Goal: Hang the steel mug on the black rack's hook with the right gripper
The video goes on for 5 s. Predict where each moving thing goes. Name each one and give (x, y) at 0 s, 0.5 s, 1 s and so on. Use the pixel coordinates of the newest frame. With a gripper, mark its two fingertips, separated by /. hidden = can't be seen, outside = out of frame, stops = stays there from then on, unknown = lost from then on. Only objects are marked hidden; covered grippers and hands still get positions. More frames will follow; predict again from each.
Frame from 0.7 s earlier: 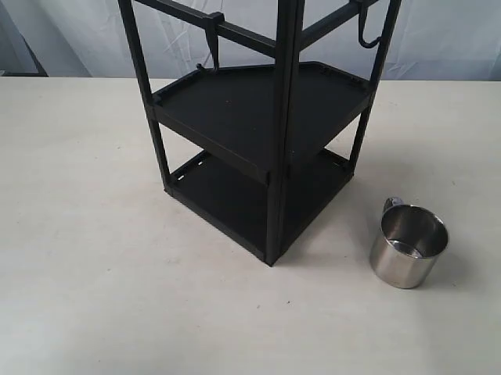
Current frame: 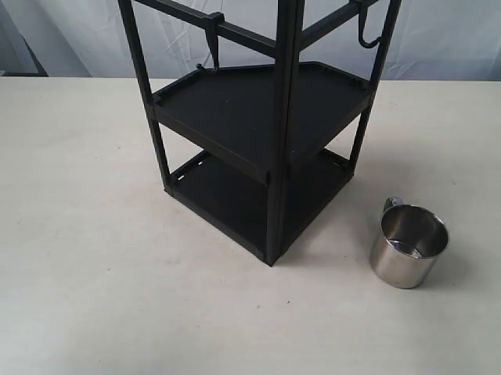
steel mug: (408, 245) (403, 230) (399, 215) (354, 207) (212, 158) (171, 110) (180, 111) (200, 123) (210, 116) (222, 115) (200, 121)
robot's right gripper: outside (431, 208)/(475, 217) (427, 242)/(440, 245) (405, 219)/(407, 220) (213, 195)/(215, 195) (213, 115)/(215, 115) (220, 147)/(222, 148) (230, 146)/(234, 148) (224, 149)/(255, 165) (242, 119)/(272, 136) (255, 127)/(283, 144)

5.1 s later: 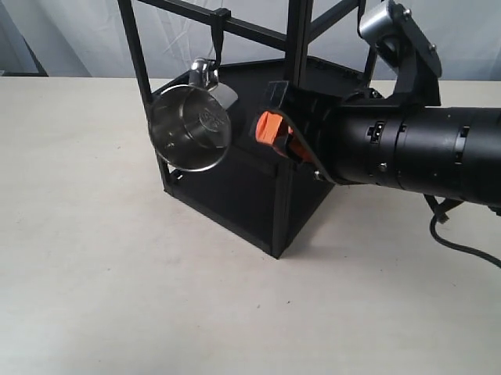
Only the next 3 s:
robot's right gripper: (256, 127)/(283, 143) (274, 128)/(302, 144) (297, 129)/(297, 130) (462, 131)/(462, 131) outside outside outside

